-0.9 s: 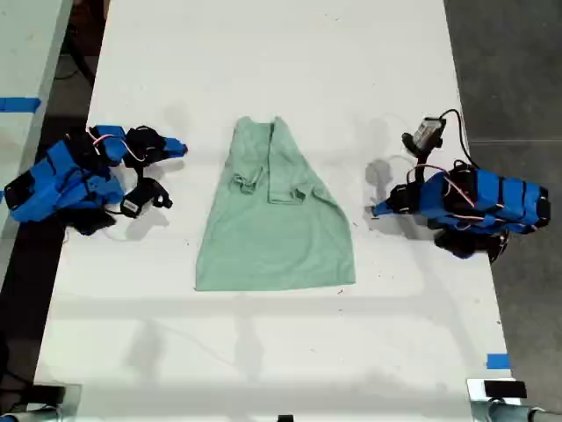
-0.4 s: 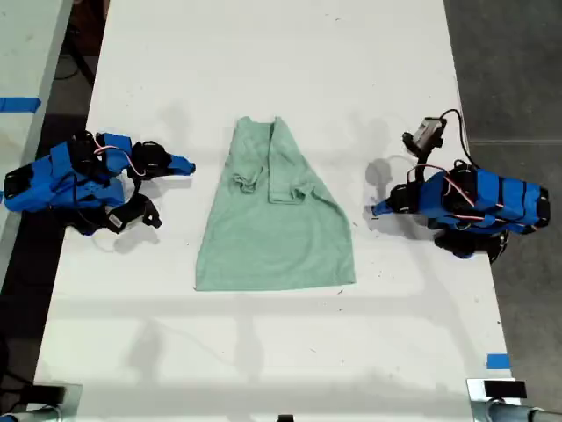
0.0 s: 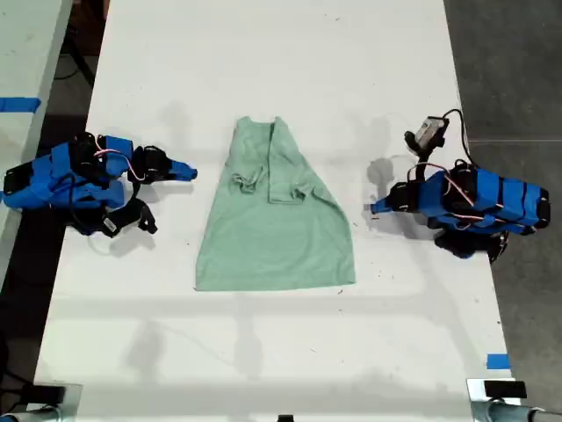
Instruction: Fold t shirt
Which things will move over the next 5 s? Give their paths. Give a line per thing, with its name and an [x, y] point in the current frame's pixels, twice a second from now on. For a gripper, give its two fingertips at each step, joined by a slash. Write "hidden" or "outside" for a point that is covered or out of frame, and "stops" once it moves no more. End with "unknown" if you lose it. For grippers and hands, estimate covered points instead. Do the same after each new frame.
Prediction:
green t-shirt: [272, 220] [272, 220] [272, 220] [272, 220] [272, 220] [280, 223] [284, 225] [276, 222] stops
robot's left gripper: [194, 180]/[195, 180] [195, 201]/[197, 200] [193, 235]/[203, 233] [206, 254]/[220, 253] [197, 259]/[212, 258] [196, 256]/[210, 255] [195, 255]/[209, 254] [195, 255]/[209, 254] [195, 255]/[209, 254] [195, 255]/[209, 253] [185, 242]/[197, 240]
robot's right gripper: [376, 211]/[374, 211] [372, 219]/[371, 219] [360, 242]/[349, 242] [360, 245]/[345, 246] [363, 246]/[345, 247] [345, 245]/[339, 244] [356, 235]/[355, 235] [315, 238]/[314, 238] [301, 250]/[272, 263] [329, 232]/[298, 242] [393, 225]/[375, 224]

